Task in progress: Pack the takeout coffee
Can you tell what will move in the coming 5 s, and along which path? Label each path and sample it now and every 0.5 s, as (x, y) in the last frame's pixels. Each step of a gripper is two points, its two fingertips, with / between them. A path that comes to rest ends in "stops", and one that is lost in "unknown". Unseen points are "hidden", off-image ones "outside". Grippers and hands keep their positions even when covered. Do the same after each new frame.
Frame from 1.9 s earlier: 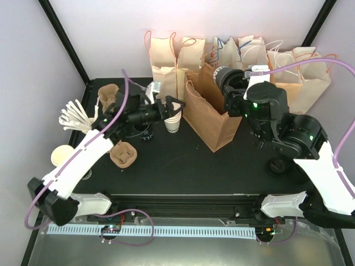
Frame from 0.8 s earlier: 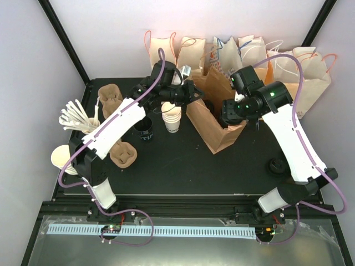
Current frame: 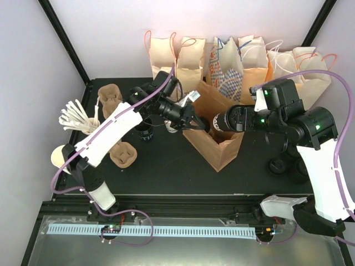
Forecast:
brown paper bag: (214, 126) (205, 136) (200, 141) (199, 142) (201, 143) (205, 144) (207, 151) (209, 158) (211, 163) stops
black lidded coffee cup: (225, 122) (219, 129) (215, 132) (212, 138) (212, 146) (214, 151) hidden hidden hidden hidden hidden
white cup with black lid: (202, 126) (193, 135) (187, 140) (187, 140) (190, 141) (195, 142) (198, 143) (202, 144) (205, 145) stops
left gripper: (204, 125)/(202, 129) (193, 132)/(191, 135) (171, 136)/(169, 141) (166, 115)/(164, 119) (177, 104)/(174, 107) (181, 112)/(178, 115) (185, 114)/(182, 117) (189, 116)/(187, 119) (193, 118)/(191, 120) (196, 119)/(194, 121) (199, 119)/(197, 122)
right gripper: (229, 130)/(227, 112) (223, 137)/(221, 119) (219, 140)/(216, 122) (214, 146)/(210, 129) (212, 155)/(208, 139) (214, 159)/(209, 144) (212, 169)/(209, 154) (211, 180)/(209, 164) (209, 188)/(208, 173) (208, 188)/(208, 173) (206, 186)/(207, 170)

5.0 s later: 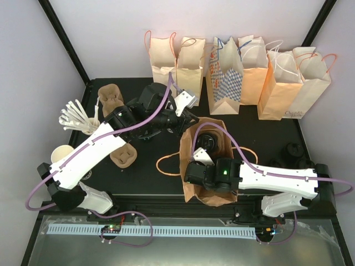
brown paper bag: (209, 162) (209, 156) (208, 150) (207, 145) (206, 144) (206, 144) (208, 145) (210, 144) (210, 143) (210, 143) (207, 150)
white cup with black lid: (207, 143) (208, 140) (206, 137) (202, 136) (200, 134) (200, 135) (201, 136) hidden hidden hidden hidden
left gripper: (199, 119)/(197, 122) (198, 118)/(191, 127) (187, 134)/(181, 144) (182, 149)/(180, 156) (191, 146)/(190, 150) (189, 144)/(188, 147) (189, 142)/(188, 145) (192, 141)/(190, 144) stops
right gripper: (206, 186)/(207, 170) (207, 181)/(209, 166) (209, 176)/(212, 161) (210, 171)/(214, 156) (210, 167)/(215, 153) (209, 166)/(215, 152) (208, 166)/(216, 154) (206, 165)/(217, 156) (205, 165)/(217, 156) (204, 165)/(217, 156) (202, 161)/(215, 155)

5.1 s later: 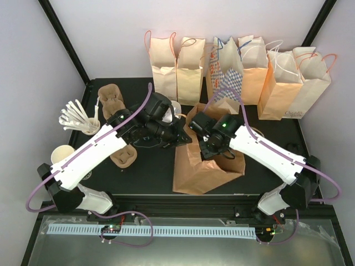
brown paper bag: (206, 152) (202, 151) (197, 151) (194, 150) (195, 148) (197, 144) (200, 158) (205, 164) (209, 163) (220, 140) (221, 122)
black lidded coffee cup: hidden hidden (195, 167) (194, 167) (194, 167) hidden hidden (194, 172) (197, 170) (214, 154) (216, 141)
white cup with black lid: hidden hidden (194, 147) (193, 146) (193, 146) (197, 142) (202, 153) (208, 154) (212, 152) (229, 133) (227, 119)
left gripper: (192, 140)/(191, 142) (185, 144)/(184, 146) (179, 147)/(178, 150) (176, 146)/(175, 149) (176, 142)/(175, 144) (182, 124)/(181, 127) (190, 133)/(188, 135) (199, 146)/(196, 148) (202, 144)/(199, 147) (215, 128)/(213, 130) (211, 114)/(209, 116)
right gripper: (202, 159)/(214, 155) (197, 147)/(205, 154) (194, 131)/(200, 145) (210, 113)/(213, 116) (211, 114)/(214, 116) (227, 128)/(228, 134) (232, 151)/(232, 155) (232, 157)/(233, 160) (239, 155)/(239, 159) (245, 130)/(245, 134) (242, 115)/(243, 119)

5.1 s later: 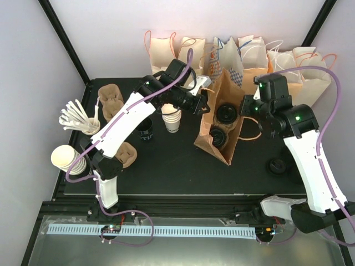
brown paper bag: (221, 117) (211, 121) (202, 125) stops
white cup with black lid: (226, 115) (214, 122) (204, 127) stops
white wrapped straw: (97, 112) (97, 112) (97, 112) (97, 112) (97, 112) (97, 112) (97, 112) (97, 112) (96, 112) (92, 105) (93, 90)
left gripper: (210, 110)/(208, 112) (207, 112)/(205, 116) (202, 115)/(199, 119) (160, 105)/(156, 112) (114, 99)/(109, 105) (104, 100)/(98, 105) (103, 103)/(96, 105) (102, 104)/(96, 105) (100, 104)/(95, 105) (95, 99)/(91, 101) (96, 87)/(92, 90)
right gripper: (241, 111)/(242, 115) (235, 103)/(237, 108) (229, 95)/(231, 103) (224, 89)/(228, 98) (224, 97)/(231, 108) (224, 101)/(231, 112) (222, 103)/(229, 113) (221, 103)/(228, 113) stops

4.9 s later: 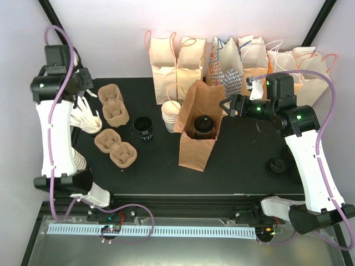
white wrapped straw: (86, 90) (137, 84) (178, 94) (189, 109) hidden hidden hidden hidden hidden hidden hidden
white wrapped straw: (83, 114) hidden hidden (83, 114) hidden hidden (83, 114) (85, 117) (87, 116) (89, 115) (91, 113)
left gripper: (92, 88)/(88, 90) (126, 81)/(121, 91) (165, 87)/(159, 95) (186, 102)/(181, 108) (170, 97)/(166, 106) (126, 91)/(124, 100) (101, 111)/(93, 116) (100, 114)/(91, 119) (98, 113)/(90, 118) stops
right gripper: (219, 103)/(227, 113) (219, 104)/(227, 114) (224, 102)/(232, 113) (229, 97)/(237, 111) (230, 95)/(239, 110) (231, 95)/(239, 111) (231, 98)/(238, 113) (230, 99)/(238, 113) stops

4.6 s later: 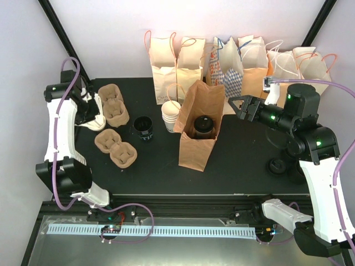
white wrapped straw: (90, 115) (91, 113) (113, 96) (141, 76) (176, 102) (181, 121) (198, 131) (205, 134) stops
left gripper: (95, 113)/(90, 117) (95, 112)/(91, 115) (105, 102)/(104, 105) (118, 89)/(120, 92) (157, 103)/(157, 107) (179, 115)/(175, 120) (162, 114)/(157, 124) (140, 124)/(138, 134) (136, 128)/(135, 138) (136, 126)/(135, 136) (136, 125)/(135, 134)
right gripper: (229, 100)/(236, 114) (229, 101)/(236, 115) (229, 101)/(236, 114) (229, 101)/(236, 114) (238, 109)/(243, 124) (241, 115)/(245, 130) (239, 111)/(242, 127) (242, 118)/(242, 136) (241, 121)/(240, 139) stops

